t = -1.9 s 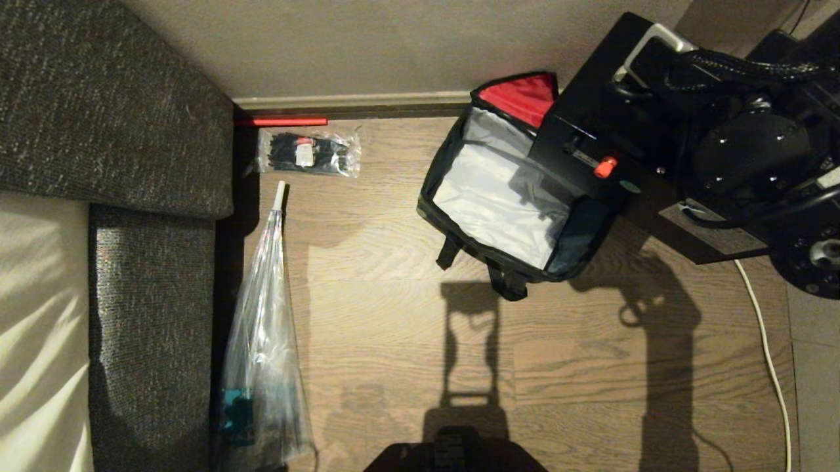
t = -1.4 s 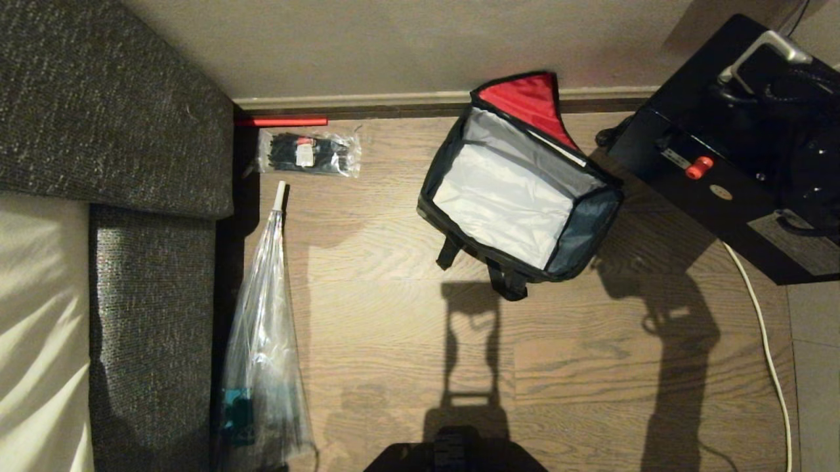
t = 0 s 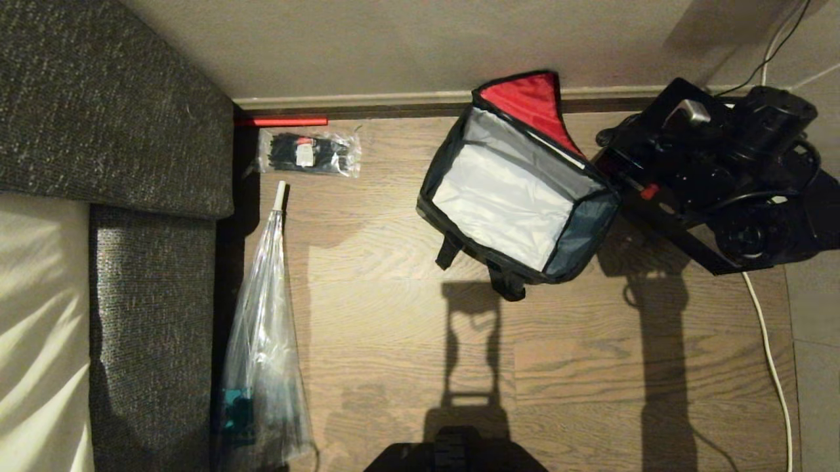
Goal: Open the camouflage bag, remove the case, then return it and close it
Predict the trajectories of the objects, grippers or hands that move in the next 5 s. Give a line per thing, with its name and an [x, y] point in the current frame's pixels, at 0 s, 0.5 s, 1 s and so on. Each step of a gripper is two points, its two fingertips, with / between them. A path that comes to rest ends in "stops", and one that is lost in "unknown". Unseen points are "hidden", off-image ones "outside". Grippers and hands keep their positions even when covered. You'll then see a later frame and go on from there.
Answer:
camouflage bag with red-lined lid: [514, 190] [491, 204] [454, 228] stops
black case with handle: [696, 177] [632, 166] [588, 173] [630, 178] [635, 181] stops
robot's right gripper: [796, 126]/[805, 119] [712, 115]/[720, 109] [658, 129]/[665, 122] [697, 135]/[704, 130] [703, 150]/[729, 133] [679, 200]/[720, 166] [661, 235]/[701, 193] [745, 199]/[748, 197] outside outside outside

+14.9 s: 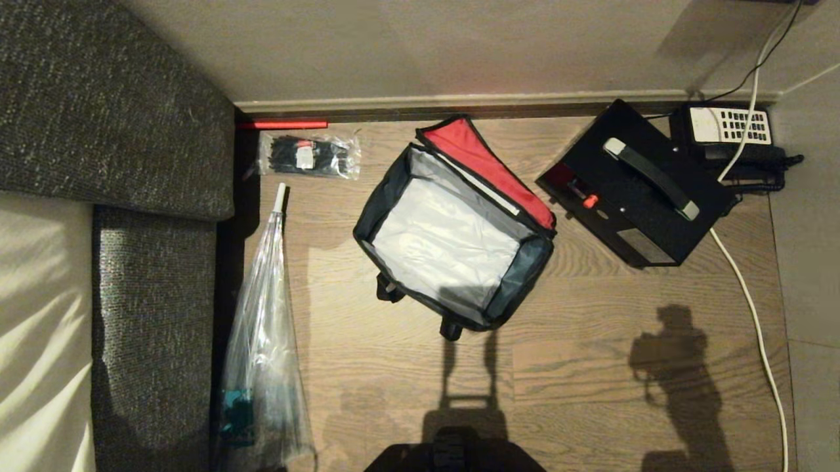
robot's right gripper: outside [737, 184]/[739, 184] [637, 168]/[664, 175] [648, 208]/[704, 192] [696, 195]/[775, 166] [666, 185]/[746, 158] [651, 189]/[723, 161] [681, 176]/[751, 150] [681, 193]/[741, 172] [680, 198]/[703, 189] [682, 190]/[698, 183]

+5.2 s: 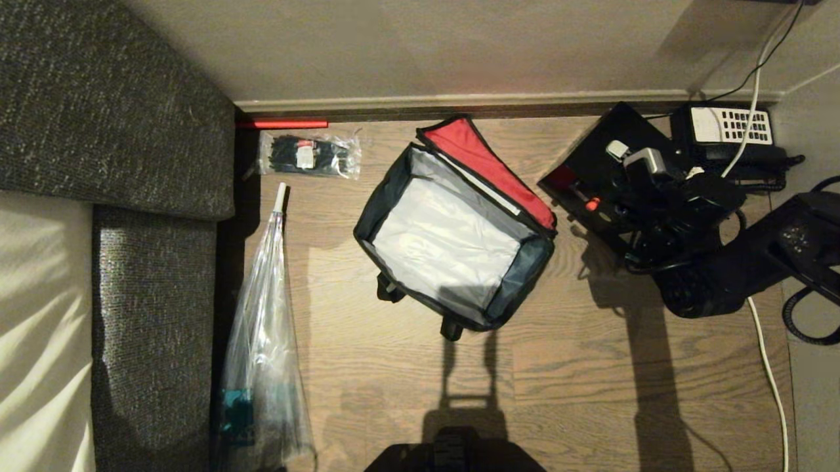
black case with handle: [638, 186] [666, 171] [702, 144] [689, 145] [675, 146] [646, 147] [606, 146] [566, 146] [511, 153] [469, 181] [461, 195]
robot's right gripper: [699, 173]/[706, 170] [762, 121]/[771, 118] [820, 92]/[832, 87] [829, 90]/outside [805, 74]/[821, 68] [747, 79]/[763, 72] [697, 78]/[714, 70] [639, 71]/[656, 63] [578, 84]/[593, 76] [517, 112]/[531, 104] [483, 150]/[495, 143]

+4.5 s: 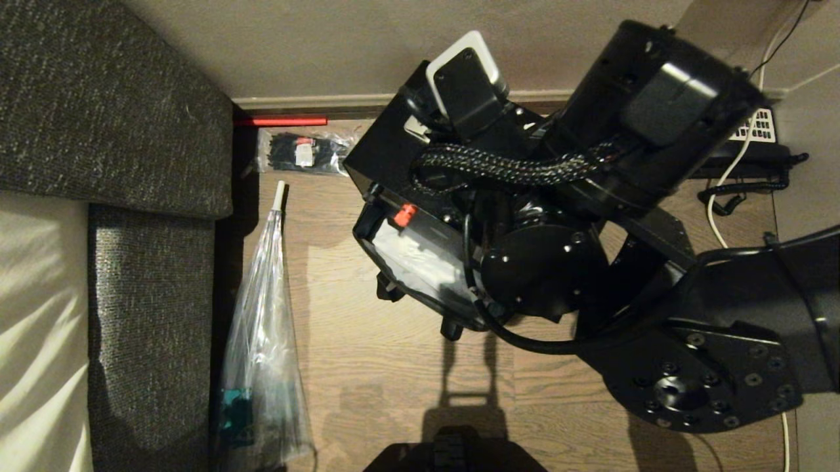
black case with handle: [470, 180] [461, 194] [453, 208] [449, 213] [450, 214] stops
robot's right gripper: [520, 109]/[535, 101] [484, 149]/[496, 142] [469, 166]/[481, 160] [461, 170]/[472, 164] [460, 174]/[470, 168] [463, 171]/[474, 166] [462, 172]/[473, 167] [462, 177]/[472, 172] [456, 192]/[467, 187] [456, 181]/[466, 176] [456, 193]/[465, 189]

